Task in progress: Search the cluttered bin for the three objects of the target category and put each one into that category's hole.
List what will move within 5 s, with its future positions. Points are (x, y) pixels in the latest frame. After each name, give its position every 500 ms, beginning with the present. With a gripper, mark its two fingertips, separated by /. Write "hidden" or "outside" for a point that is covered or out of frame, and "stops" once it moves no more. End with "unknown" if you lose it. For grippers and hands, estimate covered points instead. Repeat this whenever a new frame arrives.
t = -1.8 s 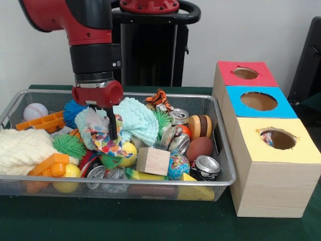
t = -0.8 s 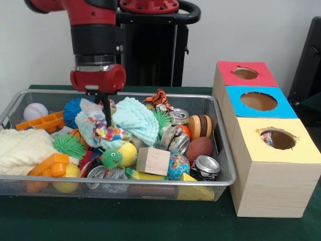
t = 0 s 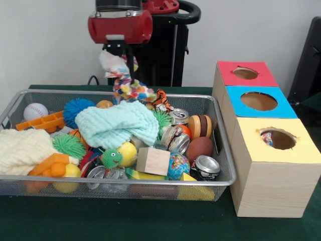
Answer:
colorful crumpled plastic wrapper: (125, 79) (187, 77) (210, 79) (223, 88) (239, 104) (251, 115) (256, 117) (264, 119) (261, 126) (261, 138) (275, 134)
gripper: (120, 84)/(120, 84) (179, 81)/(179, 81) (213, 83)/(213, 83) (215, 92)/(215, 92) (234, 112)/(234, 112) (242, 119)/(242, 119) (247, 121)/(247, 121) (256, 121)/(256, 121) (253, 129)/(253, 129) (255, 142)/(255, 142) (273, 139)/(273, 139)

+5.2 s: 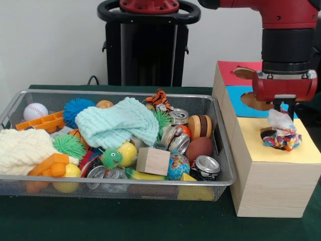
colorful crumpled plastic wrapper: (282, 132) (280, 133) (273, 133) (273, 132) (275, 131) (277, 127) (279, 127) (277, 127) (277, 126) (277, 125) (282, 127)
gripper: (278, 135)/(278, 135) (275, 137)/(275, 137) (266, 140)/(266, 140) (266, 140)/(266, 140) (268, 135)/(268, 135) (270, 130)/(270, 130) (275, 131)/(253, 129) (272, 130)/(250, 129) (273, 126)/(252, 125) (275, 121)/(253, 120) (276, 109)/(254, 108)

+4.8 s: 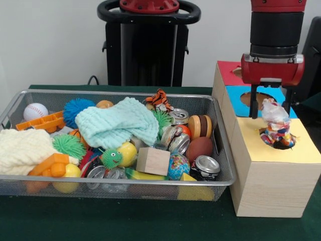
colorful crumpled plastic wrapper: (277, 125) (287, 128) (291, 129) (291, 130) (291, 130) (291, 130) (291, 130) (291, 130) (289, 134) (287, 136) (284, 137)
gripper: (276, 114)/(254, 113) (277, 97)/(254, 96) (277, 91)/(254, 91) (268, 93)/(260, 93) (264, 91)/(264, 91) (274, 89)/(274, 89) (285, 89)/(285, 89) (288, 104)/(288, 104) (278, 126)/(278, 126) (270, 135)/(270, 135) (269, 140)/(269, 140)

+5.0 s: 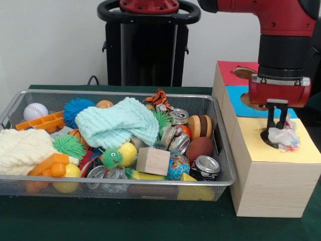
gripper: (270, 138)/(270, 138) (268, 142)/(268, 142) (268, 125)/(268, 125) (253, 115)/(253, 115) (248, 115)/(248, 115) (253, 113)/(253, 113) (264, 112)/(264, 112) (288, 109)/(288, 109) (281, 114)/(281, 114) (272, 120)/(272, 120) (270, 125)/(270, 125)

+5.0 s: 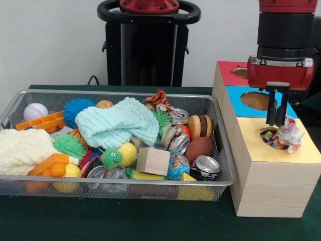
gripper: (270, 124)/(270, 124) (274, 124)/(274, 124) (272, 132)/(272, 132) (277, 134)/(277, 134) (269, 143)/(269, 143) (261, 152)/(261, 152) (264, 144)/(264, 144) (259, 116)/(259, 116) (260, 106)/(260, 106) (279, 104)/(279, 104) (289, 112)/(289, 112)

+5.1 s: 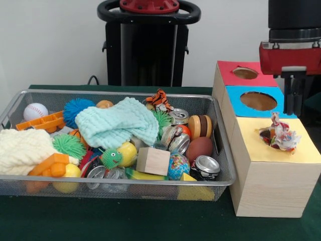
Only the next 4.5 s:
colorful crumpled plastic wrapper: (283, 135) (283, 136) (283, 141) (282, 142) (281, 143) (281, 143) stops
gripper: (289, 111)/(289, 111) (280, 124)/(280, 124) (273, 137)/(273, 137) (269, 146)/(269, 146) (264, 152)/(264, 152) (269, 146)/(269, 146) (285, 114)/(285, 114) (279, 100)/(279, 100) (237, 94)/(237, 94) (202, 96)/(202, 96)

